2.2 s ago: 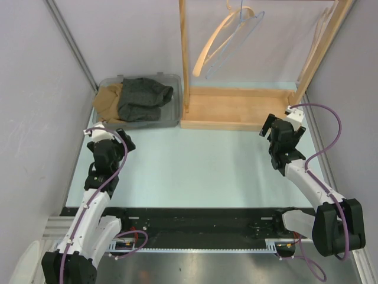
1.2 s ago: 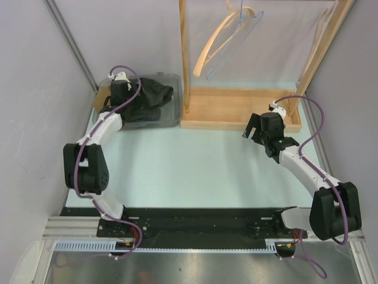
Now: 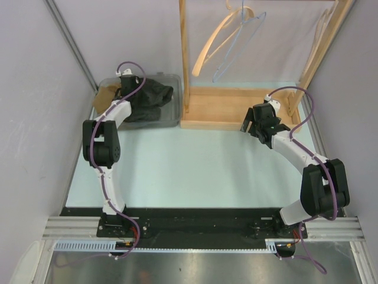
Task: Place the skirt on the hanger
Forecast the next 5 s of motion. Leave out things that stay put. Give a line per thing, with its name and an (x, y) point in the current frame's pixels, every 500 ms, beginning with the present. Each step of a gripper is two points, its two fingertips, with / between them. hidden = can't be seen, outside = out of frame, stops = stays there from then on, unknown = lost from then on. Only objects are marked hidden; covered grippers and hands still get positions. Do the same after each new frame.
dark grey dotted skirt: (142, 99) (144, 99) (147, 103) (159, 150) (167, 185) (167, 185) (168, 186) (169, 168) (170, 160) (170, 157) (174, 155)
robot's left gripper: (146, 97)/(146, 97) (141, 87)/(141, 87) (136, 69)/(136, 69) (143, 85)/(143, 85) (183, 118)/(184, 118) (154, 158)/(168, 157) (173, 176)/(173, 176) (183, 132)/(183, 132) (188, 124)/(188, 124) (184, 127)/(184, 127) (163, 131)/(177, 128)
robot's right gripper: (246, 127)/(263, 133) (247, 126)/(265, 132) (245, 124)/(264, 129) (227, 143)/(244, 138) (229, 151)/(246, 147) (217, 171)/(235, 164) (215, 172)/(234, 165) (209, 170)/(227, 163) (171, 178)/(185, 164) (183, 178)/(185, 177) (216, 161)/(216, 161)

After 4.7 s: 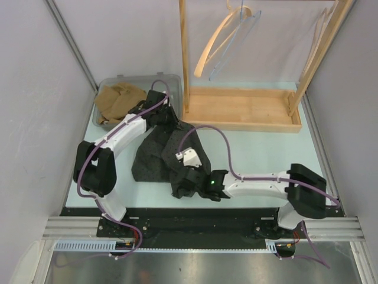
dark grey dotted skirt: (170, 157) (176, 155) (177, 154) (177, 155) (178, 155) (179, 154) (178, 152) (176, 150) (174, 146) (171, 137) (193, 126)
robot's left gripper: (182, 129)/(183, 129) (160, 131)/(174, 130) (175, 155)/(185, 158) (169, 148)/(181, 152) (176, 140)/(187, 143) (186, 134)/(187, 134) (188, 114)/(188, 114) (187, 111)/(187, 111) (181, 102)/(181, 102) (168, 87)/(168, 87) (153, 99)/(153, 99)
robot's right gripper: (195, 177)/(195, 177) (219, 159)/(219, 159) (222, 154)/(222, 154) (222, 154)/(222, 154) (224, 152)/(224, 152) (224, 152)/(224, 152) (216, 146)/(230, 146) (203, 150)/(216, 145) (205, 148)/(218, 145) (209, 148)/(209, 148) (243, 90)/(243, 90)

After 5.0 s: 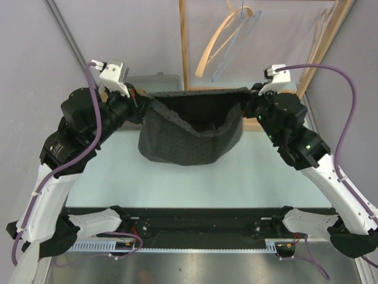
dark grey dotted skirt: (192, 125) (230, 144) (243, 142) (243, 156) (241, 156) (241, 156) (242, 156) (242, 155) (243, 147) (249, 136) (269, 123)
robot's left gripper: (152, 96)/(152, 96) (186, 157)/(186, 157) (195, 151)/(201, 154) (193, 161)/(205, 165) (197, 170)/(211, 174) (193, 171)/(205, 172) (200, 166)/(204, 167) (201, 165)/(201, 165) (213, 156)/(213, 156) (234, 173)/(234, 173) (264, 173)/(264, 173)
robot's right gripper: (241, 93)/(241, 93) (254, 109)/(254, 109) (270, 100)/(270, 100) (248, 126)/(248, 126) (242, 131)/(242, 131) (242, 130)/(242, 130) (240, 131)/(240, 131) (244, 129)/(244, 129) (271, 104)/(271, 104) (276, 87)/(276, 87) (296, 66)/(296, 66)

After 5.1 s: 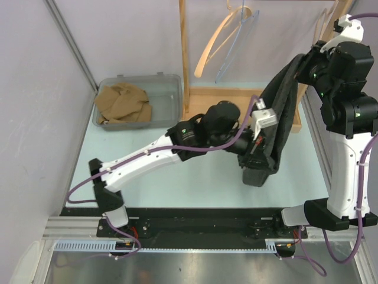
dark grey dotted skirt: (272, 121) (262, 127) (252, 127) (278, 133) (243, 152) (220, 162) (218, 162) stops
robot's left gripper: (272, 170)/(272, 170) (258, 170)/(258, 170) (249, 159)/(249, 159) (262, 171)/(262, 171) (190, 199)/(202, 202) (170, 185)/(186, 184) (166, 187)/(182, 184) (178, 182)/(189, 181) (181, 180)/(189, 179) (178, 191)/(182, 190) (181, 191)/(181, 191)
robot's right gripper: (298, 61)/(298, 61) (282, 70)/(282, 70) (287, 73)/(287, 73) (276, 65)/(276, 65) (191, 133)/(201, 129) (187, 116)/(204, 111) (189, 129)/(205, 125) (205, 152)/(220, 149) (212, 161)/(225, 158) (216, 157)/(229, 155) (220, 154)/(233, 153)

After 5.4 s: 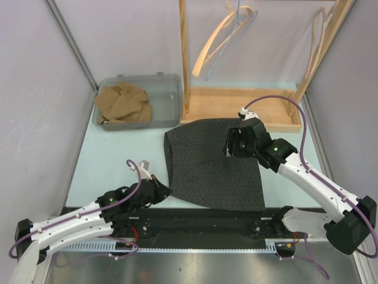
beige plastic hanger: (316, 41) (316, 41) (316, 41) (316, 41) (316, 41) (316, 41) (316, 40) (311, 43) (301, 48) (252, 99) (219, 126)
robot's left gripper: (172, 190)/(172, 190) (150, 184)/(168, 180) (151, 165)/(171, 164) (159, 150)/(178, 151) (164, 148)/(182, 150) (163, 147)/(181, 149) (163, 149)/(181, 150) (164, 148)/(181, 149) (166, 145)/(183, 147) (173, 140)/(189, 141) (181, 143)/(191, 141)
robot's right gripper: (224, 149)/(237, 149) (219, 134)/(239, 134) (213, 68)/(230, 70) (248, 35)/(270, 41) (318, 35)/(342, 47) (316, 42)/(329, 50) (321, 44)/(321, 44) (325, 37)/(325, 37) (309, 55)/(310, 55) (256, 111)/(256, 111) (228, 136)/(229, 136)

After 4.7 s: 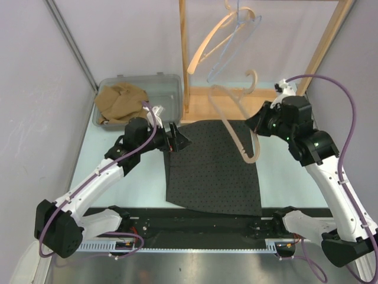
beige plastic hanger: (237, 117) (211, 130) (185, 130) (177, 121) (176, 124) (175, 138) (174, 162) (172, 182) (171, 188) (170, 190) (173, 185)
robot's left gripper: (177, 140)/(191, 141) (181, 143)/(189, 140) (183, 139)/(188, 135) (181, 130)/(181, 130) (180, 134)/(180, 134) (173, 142)/(182, 139) (161, 145)/(172, 143) (162, 174)/(170, 172) (162, 189)/(169, 186) (165, 194)/(172, 192) (170, 193)/(170, 193)
robot's right gripper: (247, 122)/(248, 122) (221, 136)/(221, 136) (200, 134)/(200, 135) (197, 135)/(198, 135) (181, 125)/(185, 126) (185, 129)/(185, 129) (179, 154)/(179, 154) (174, 177)/(175, 177) (172, 184)/(172, 184) (173, 187)/(173, 187) (176, 183)/(176, 183)

